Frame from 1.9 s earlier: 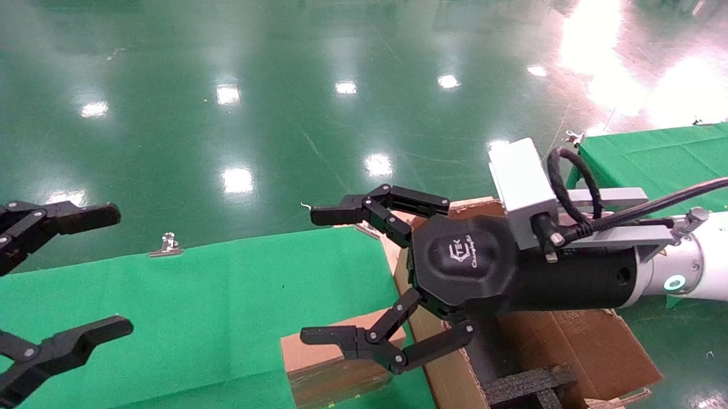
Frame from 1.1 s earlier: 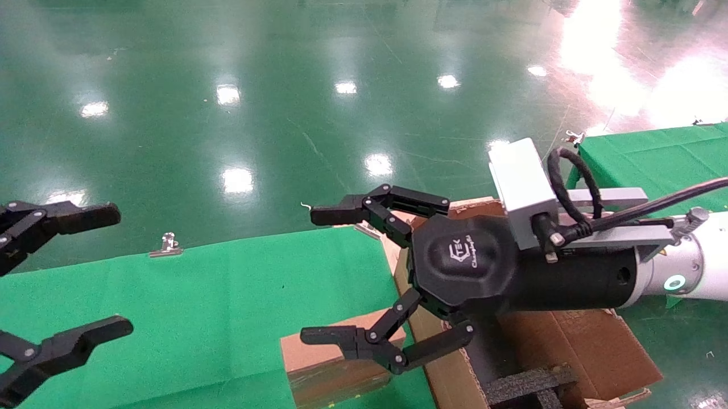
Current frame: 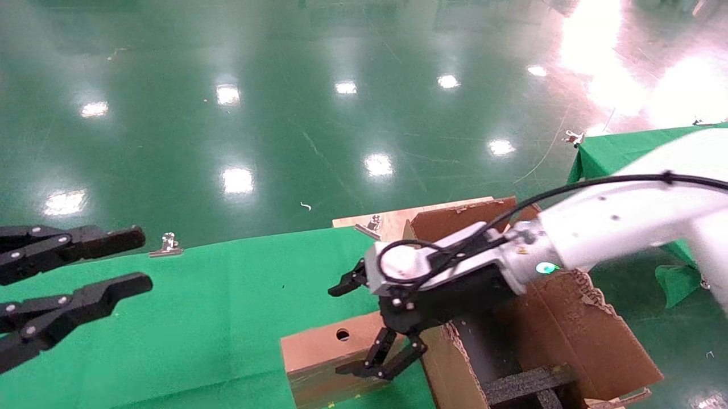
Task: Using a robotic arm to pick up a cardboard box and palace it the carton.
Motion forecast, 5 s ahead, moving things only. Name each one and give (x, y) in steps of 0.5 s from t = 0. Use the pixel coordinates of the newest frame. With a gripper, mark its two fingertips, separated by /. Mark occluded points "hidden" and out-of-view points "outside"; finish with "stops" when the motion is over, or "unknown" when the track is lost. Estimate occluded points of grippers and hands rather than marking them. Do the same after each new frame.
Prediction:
small brown cardboard box: (340, 358) (340, 358) (340, 358) (340, 357) (340, 354) (332, 302) (362, 193) (453, 238) (545, 283) (537, 281) (563, 285)
robot's left gripper: (57, 297)/(50, 251) (60, 279)/(58, 265) (59, 277)/(58, 267) (58, 292)/(52, 254) (46, 320)/(36, 238) (35, 335)/(24, 231) stops
robot's right gripper: (341, 365)/(333, 304) (363, 365)/(345, 313) (371, 360)/(350, 312) (368, 359)/(351, 317) (359, 349)/(349, 325) (352, 271)/(348, 256) (399, 189)/(398, 174) (510, 204)/(510, 190) (562, 269)/(563, 255) (563, 272)/(566, 260) (578, 272)/(587, 265)

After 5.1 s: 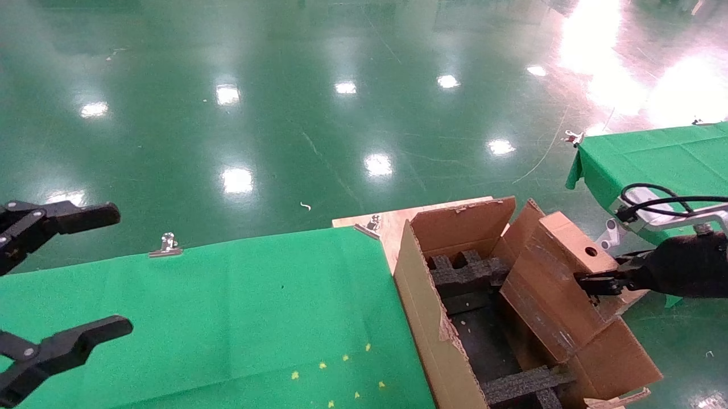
small brown cardboard box: (568, 286) (571, 287) (565, 286) (563, 277) (557, 283) (549, 293) (543, 304) (536, 317) (535, 323) stops
robot's right gripper: (579, 273)/(589, 267) (583, 273)/(593, 268) (577, 270)/(586, 266) (576, 262)/(585, 260) (569, 268)/(577, 265) (560, 280)/(569, 278) (548, 295)/(556, 292) (536, 312)/(543, 309) (532, 321)/(539, 318) (530, 322)/(539, 318) (526, 312)/(546, 305)

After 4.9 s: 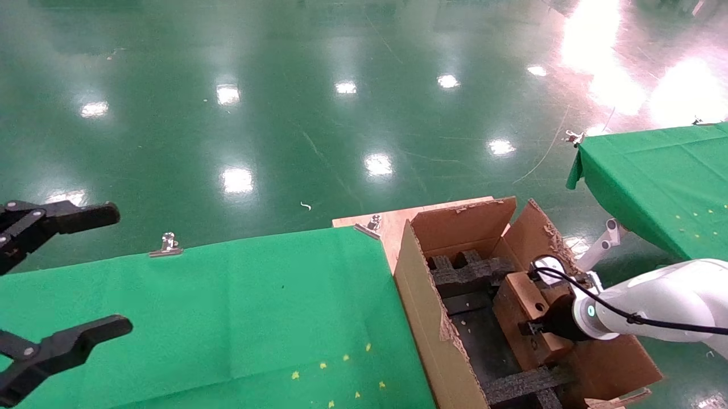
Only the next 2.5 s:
small brown cardboard box: (535, 324) (522, 333) stops
robot's right gripper: (528, 316)/(545, 310) (499, 258)/(529, 247) (428, 205)/(462, 190) (405, 205)/(438, 188) (377, 229)/(407, 205) (342, 261)/(366, 222)

